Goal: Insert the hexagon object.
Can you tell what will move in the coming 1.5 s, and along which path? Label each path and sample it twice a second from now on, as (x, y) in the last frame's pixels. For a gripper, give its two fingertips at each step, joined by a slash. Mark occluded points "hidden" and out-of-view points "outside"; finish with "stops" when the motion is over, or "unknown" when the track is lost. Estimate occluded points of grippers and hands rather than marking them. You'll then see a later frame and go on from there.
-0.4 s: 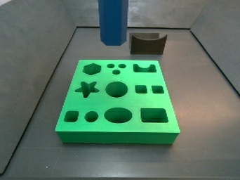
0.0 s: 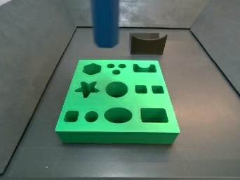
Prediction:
blue hexagonal peg: (105, 14) (86, 26) (86, 36) (91, 48)
robot gripper: outside (65, 8)/(93, 14) (71, 19)/(95, 25) (79, 34)/(101, 40)

